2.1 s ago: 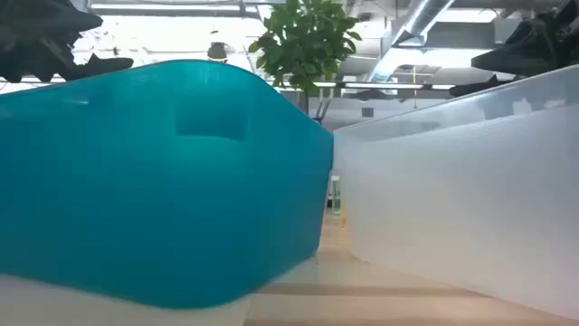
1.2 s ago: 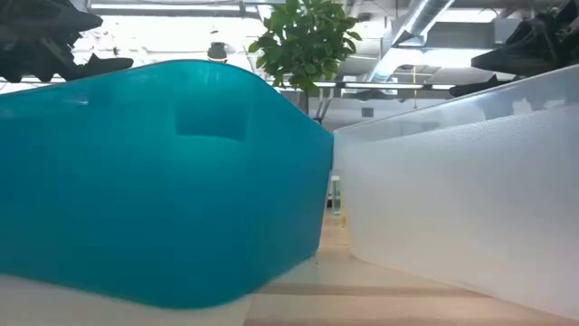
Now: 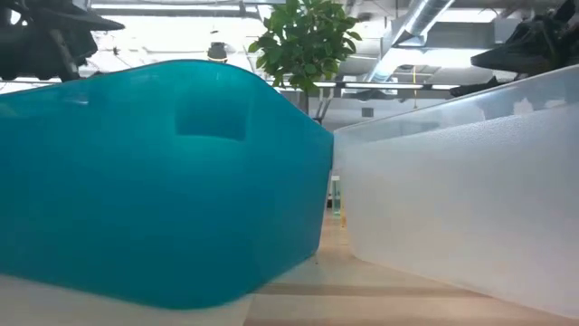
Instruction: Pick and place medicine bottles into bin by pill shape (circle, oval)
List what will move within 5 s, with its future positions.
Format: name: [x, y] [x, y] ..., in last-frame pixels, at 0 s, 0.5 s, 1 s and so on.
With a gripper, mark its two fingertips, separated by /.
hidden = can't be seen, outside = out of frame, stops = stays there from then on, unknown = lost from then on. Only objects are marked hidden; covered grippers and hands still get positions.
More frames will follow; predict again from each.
robot's left gripper: [155, 52]/[145, 10] [162, 38]/outside outside outside [246, 57]/[251, 48] [240, 103]/[244, 95] [234, 97]/[240, 87] [243, 135]/[250, 134] [248, 146]/[253, 146] [244, 151]/[249, 152] [244, 154]/[247, 155]
robot's right gripper: [469, 64]/[452, 94] [466, 52]/[454, 91] outside/[463, 22] outside/[455, 9] outside/[445, 28] [457, 3]/[448, 35] [457, 6]/[449, 38] [459, 12]/[450, 42] [459, 15]/[451, 45] stops

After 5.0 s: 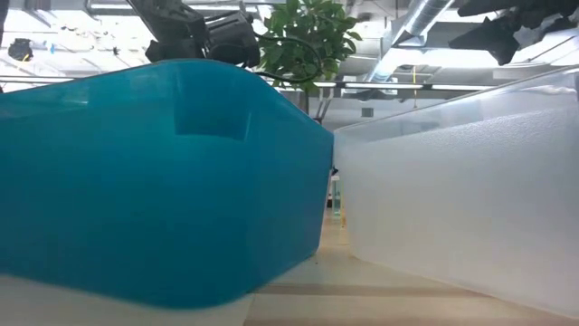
amber pill bottle: hidden hidden hidden hidden [202, 26] [151, 10] hidden hidden hidden hidden hidden
robot's left gripper: [244, 154]/[247, 155] [244, 158]/[246, 157] [244, 158]/[246, 158] [254, 86]/[258, 81] outside [180, 19]/[178, 3] [164, 98]/[161, 90] [164, 121]/[159, 118] [168, 120]/[161, 117] [162, 133]/[154, 131] [163, 133]/[154, 131]

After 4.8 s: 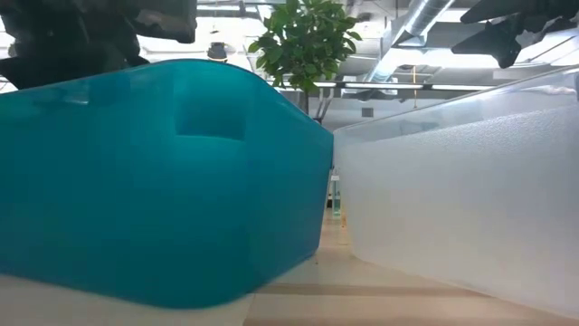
robot's left gripper: [159, 134]/[151, 132] [159, 134]/[148, 131] [162, 100]/[147, 87] [222, 45]/[232, 27] [247, 111]/[254, 109] [248, 133]/[253, 131] [245, 138]/[250, 137] [242, 144]/[245, 143] [244, 139]/[245, 138] [264, 77]/[267, 72] [240, 89]/[239, 78]
robot's right gripper: [462, 23]/[454, 51] [462, 24]/[454, 52] [462, 24]/[454, 52] [462, 24]/[454, 52] [462, 24]/[454, 52] [464, 28]/[456, 55] [466, 34]/[458, 60] stops

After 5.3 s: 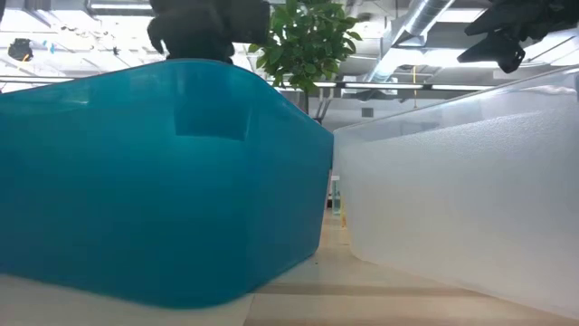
amber pill bottle with white cap: hidden hidden hidden hidden hidden [191, 22] [87, 41] [81, 81] [60, 113] hidden hidden
robot's left gripper: [243, 112]/[242, 109] [245, 137]/[242, 133] [243, 148]/[239, 146] [246, 151]/[243, 149] [270, 77]/[272, 65] outside [152, 30]/outside [149, 62]/[137, 35] [132, 100]/[115, 85] [136, 101]/[124, 91] [139, 101]/[127, 91]

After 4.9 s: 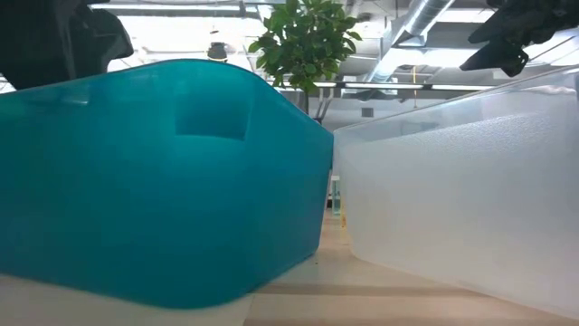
robot's left gripper: [138, 101]/[126, 91] [143, 100]/[128, 86] [142, 87]/[127, 65] [145, 69]/[131, 42] [151, 24]/outside [285, 15]/outside [326, 57]/[346, 38] [337, 55]/[359, 34] [333, 58]/[355, 40] [331, 88]/[352, 69] [338, 79]/[359, 63]

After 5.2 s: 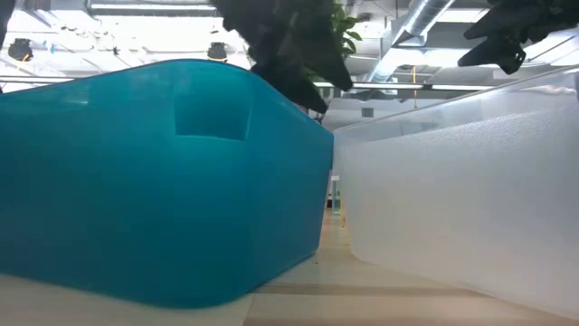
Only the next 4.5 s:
robot's left gripper: [332, 89]/[355, 68] [320, 93]/[333, 68] [316, 49]/[323, 19] [304, 64]/[305, 28] [309, 122]/[310, 107] [315, 142]/[316, 128] [308, 148]/[306, 141] [311, 145]/[312, 141] [324, 124]/[330, 118] [339, 41]/[345, 26]
robot's right gripper: [465, 38]/[458, 63] [459, 43]/[455, 67] [455, 48]/[454, 70] stops

